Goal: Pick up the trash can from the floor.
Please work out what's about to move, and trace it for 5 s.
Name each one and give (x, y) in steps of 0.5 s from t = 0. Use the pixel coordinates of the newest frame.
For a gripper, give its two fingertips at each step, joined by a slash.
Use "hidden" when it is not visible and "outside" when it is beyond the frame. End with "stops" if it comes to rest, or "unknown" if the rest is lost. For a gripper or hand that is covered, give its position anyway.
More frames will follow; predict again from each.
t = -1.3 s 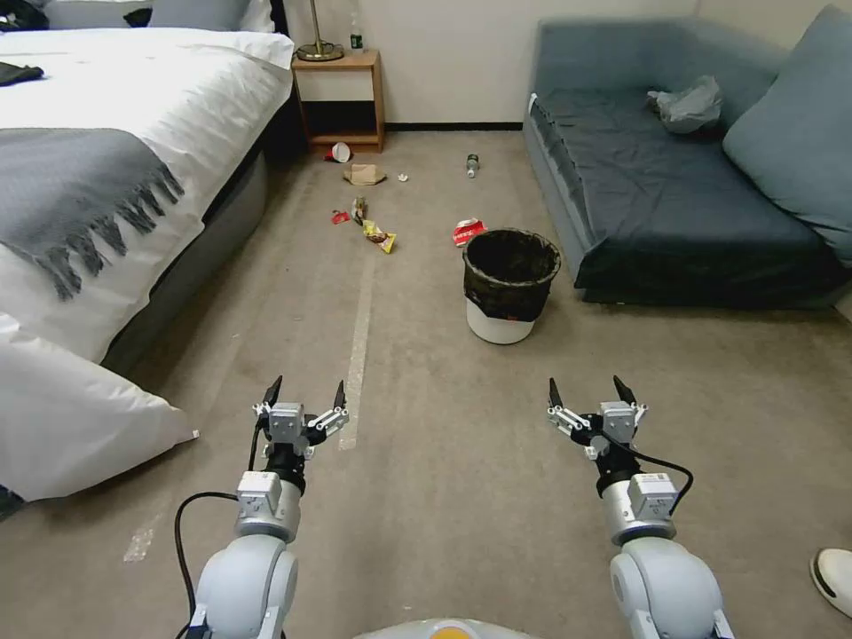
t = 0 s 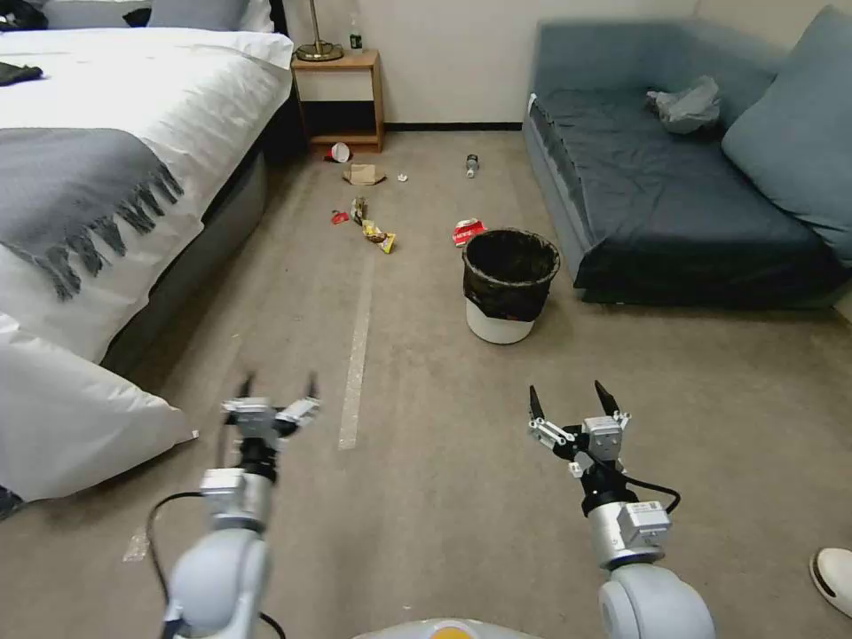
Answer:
white trash can with black liner: (509, 285) (509, 285) (509, 285) (477, 284) (438, 283) (417, 284) (409, 286) (407, 304) (405, 330) (403, 357) (401, 383)
robot's left gripper: (254, 370)/(315, 368) (226, 365)/(285, 359) (232, 364)/(290, 361) (238, 363)/(295, 362) stops

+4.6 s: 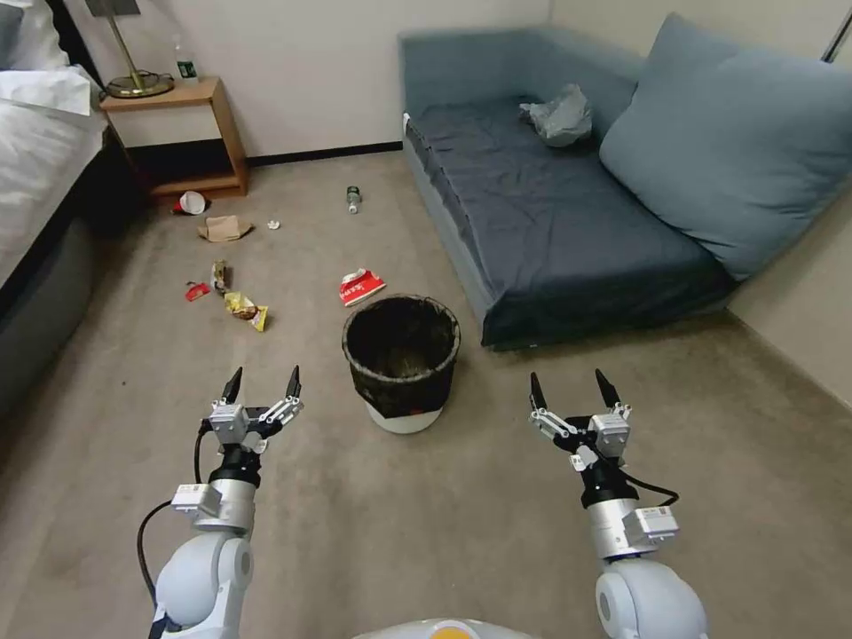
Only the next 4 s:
white trash can with black liner: (402, 363) (401, 387) (401, 387) (401, 387) (401, 387) (401, 387) (396, 389) (388, 384) (383, 363)
robot's left gripper: (241, 366)/(297, 363) (239, 363)/(294, 357) (272, 359)/(318, 341) (307, 372)/(346, 351) (339, 375)/(374, 354) (347, 373)/(364, 363) (346, 375)/(349, 373) (326, 358)/(329, 357) (318, 342)/(321, 341)
robot's right gripper: (598, 370)/(535, 373) (598, 368)/(535, 373) (578, 359)/(516, 369) (579, 361)/(517, 372) (581, 361)/(519, 373) (581, 358)/(519, 370) (583, 358)/(520, 369) stops

